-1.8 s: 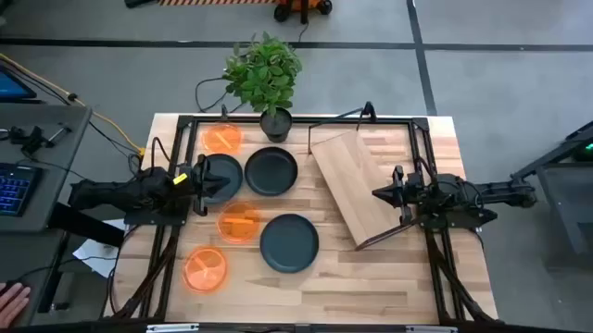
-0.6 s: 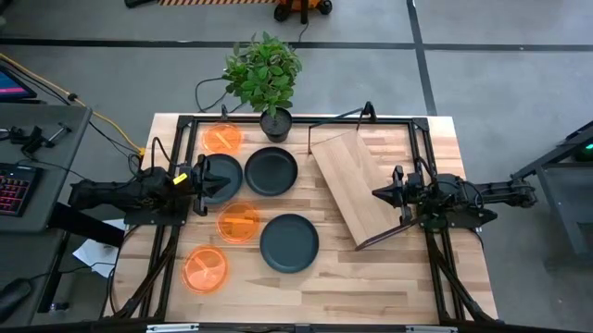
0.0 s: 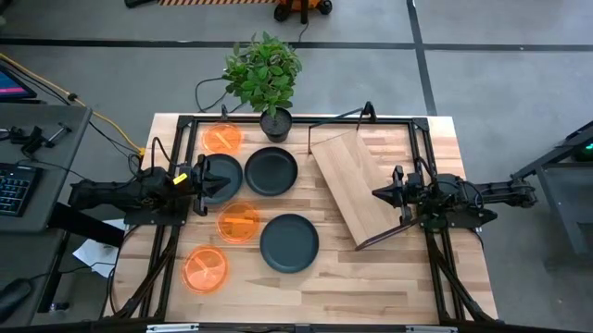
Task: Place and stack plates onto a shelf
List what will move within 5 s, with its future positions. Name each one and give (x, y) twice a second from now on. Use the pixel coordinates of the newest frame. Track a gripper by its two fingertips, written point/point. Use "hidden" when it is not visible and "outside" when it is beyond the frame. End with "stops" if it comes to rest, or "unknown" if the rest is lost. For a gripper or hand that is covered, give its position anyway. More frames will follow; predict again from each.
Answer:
dark round plate: (271, 171) (271, 171) (271, 171) (271, 171) (271, 171) (271, 171) (271, 171) (271, 173) (271, 175) (285, 171) (310, 164)
robot's right gripper: (372, 194)/(372, 194) (372, 194)/(372, 194) (372, 194)/(372, 194) (373, 194)/(373, 194) (391, 157)/(391, 157) (317, 164)/(318, 164) (286, 181)/(296, 180) (292, 178)/(302, 177) (293, 177)/(300, 176) (296, 172)/(296, 172) (328, 162)/(328, 162)

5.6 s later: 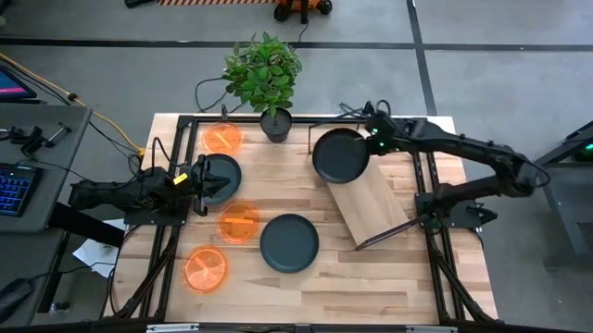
robot's left gripper: (230, 181)/(230, 181) (230, 181)/(230, 181) (230, 181)/(230, 181) (230, 181)/(230, 181) (230, 181)/(230, 181) (223, 174)/(223, 174) (208, 221)/(210, 222) (218, 235)/(221, 236) (218, 238)/(220, 238) (218, 233)/(220, 233) (223, 226)/(226, 225)
robot's right gripper: (365, 148)/(365, 148) (369, 159)/(369, 159) (365, 155)/(367, 156) (367, 153)/(375, 155) (355, 155)/(354, 152) (343, 167)/(342, 165) (344, 165)/(343, 162) (343, 167)/(343, 164) stops

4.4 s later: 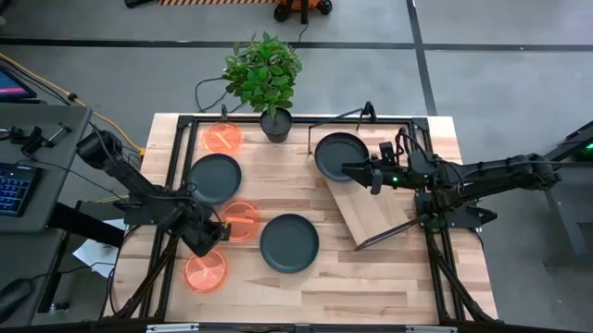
translucent orange plate: (239, 221) (242, 218) (247, 216) (249, 214) (251, 214) (252, 213) (246, 204) (271, 179) (330, 197) (349, 204) (364, 208)
robot's left gripper: (218, 234)/(220, 234) (221, 227)/(224, 227) (226, 223)/(228, 222) (227, 218)/(230, 217) (228, 217)/(230, 217) (231, 216)/(232, 216) (227, 201)/(227, 201) (249, 173)/(249, 173) (312, 184)/(312, 184) (350, 195)/(350, 195) (348, 194)/(348, 194)
robot's right gripper: (342, 170)/(342, 166) (342, 170)/(342, 166) (342, 170)/(342, 166) (342, 170)/(342, 166) (342, 170)/(342, 166) (342, 168)/(343, 164) (342, 168)/(343, 164) (349, 151)/(348, 148) (364, 129)/(362, 126) stops

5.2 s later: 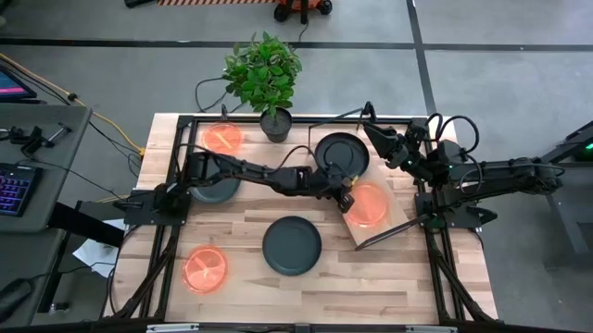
robot's left gripper: (349, 189)/(350, 189) (349, 179)/(352, 183) (318, 162)/(321, 167) (270, 171)/(271, 175) (247, 184)/(250, 188) (231, 195)/(235, 199) (229, 194)/(234, 198) (231, 191)/(235, 195) (228, 191)/(232, 195) stops
robot's right gripper: (365, 127)/(363, 124) (365, 128)/(363, 124) (358, 134)/(357, 130) (351, 138)/(352, 134) stops

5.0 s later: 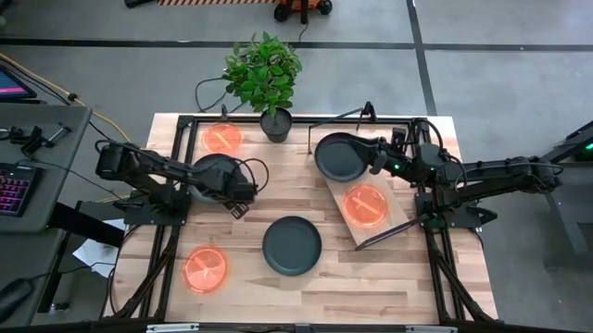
dark round plate: (215, 179) (220, 177) (249, 177) (307, 169) (332, 161) (338, 161) stops
robot's left gripper: (228, 194)/(232, 199) (230, 196)/(231, 197) (249, 200)/(249, 200) (300, 192)/(300, 192) (326, 187)/(326, 187) (335, 181)/(335, 182) (334, 178)/(334, 183) (330, 175)/(330, 184) (310, 168)/(311, 170) (263, 154)/(263, 155) (262, 157)/(262, 157)
robot's right gripper: (348, 141)/(350, 138) (348, 142)/(349, 139) (348, 141)/(349, 138) (371, 127)/(367, 123) (370, 130)/(367, 126) (366, 134)/(363, 130) (366, 134)/(363, 130) (365, 134)/(362, 131) (343, 155)/(345, 154) (349, 160)/(349, 160) (355, 157)/(355, 157)

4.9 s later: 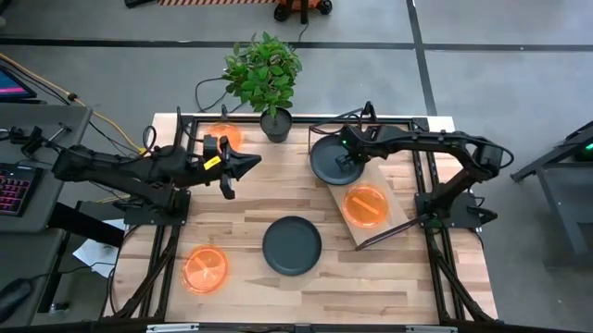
translucent orange plate: (221, 140) (221, 140) (221, 140) (221, 140) (221, 140) (221, 140) (221, 140) (221, 140) (221, 141) (225, 150) (229, 160)
robot's left gripper: (261, 157)/(261, 157) (261, 156)/(261, 156) (262, 156)/(262, 156) (263, 160)/(263, 160) (258, 143)/(259, 144) (228, 153)/(234, 158) (235, 151)/(242, 158) (229, 150)/(235, 157) (228, 152)/(231, 155) (228, 153)/(228, 153) (234, 162)/(234, 162)
robot's right gripper: (354, 157)/(354, 157) (363, 156)/(363, 156) (363, 152)/(363, 152) (359, 159)/(359, 159) (365, 175)/(365, 175) (362, 182)/(362, 182) (357, 184)/(357, 184) stops

